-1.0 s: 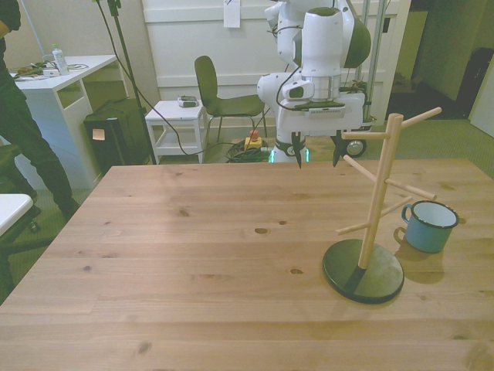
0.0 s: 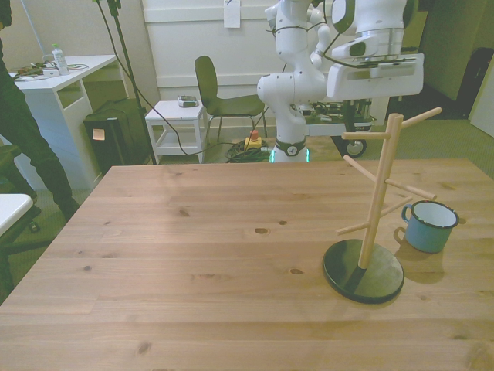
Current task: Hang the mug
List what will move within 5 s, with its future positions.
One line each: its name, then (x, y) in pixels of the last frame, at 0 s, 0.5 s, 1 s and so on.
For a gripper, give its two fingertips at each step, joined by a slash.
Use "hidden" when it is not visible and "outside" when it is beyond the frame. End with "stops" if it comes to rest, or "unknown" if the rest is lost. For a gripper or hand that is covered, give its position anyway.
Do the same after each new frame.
blue enamel mug: (430, 226) (430, 226) (430, 226) (430, 226) (430, 226) (430, 226) (430, 226) (430, 226) (430, 219) (440, 188) (462, 148)
robot gripper: (351, 139)/(390, 138) (391, 162)/(428, 160) (417, 181)/(451, 177) (431, 205)/(462, 201) (445, 220)/(475, 214) (449, 221)/(476, 216) (447, 224)/(465, 221) (445, 223)/(454, 221) (444, 214)/(452, 212) (455, 181)/(463, 179) (479, 136)/(485, 134)

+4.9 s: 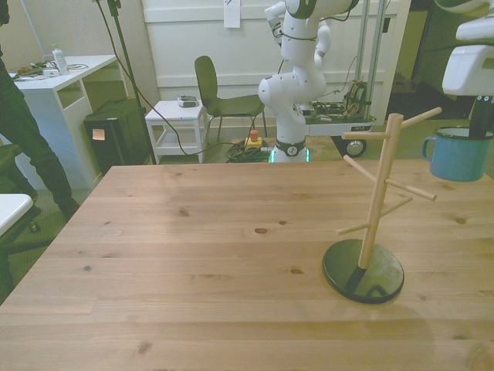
blue enamel mug: (458, 154) (475, 125) (470, 113) (464, 100) (460, 110) (456, 120) (452, 129) (449, 134) (448, 136) (434, 150) (423, 155)
robot gripper: (475, 141)/(483, 140) (492, 113)/(492, 111) (490, 99)/(492, 97) (486, 84)/(492, 83) (482, 93)/(490, 91) (478, 101)/(486, 100) (475, 109)/(482, 108) (471, 115)/(479, 113) (469, 117)/(478, 116) (456, 129)/(478, 128) (451, 105)/(488, 103)

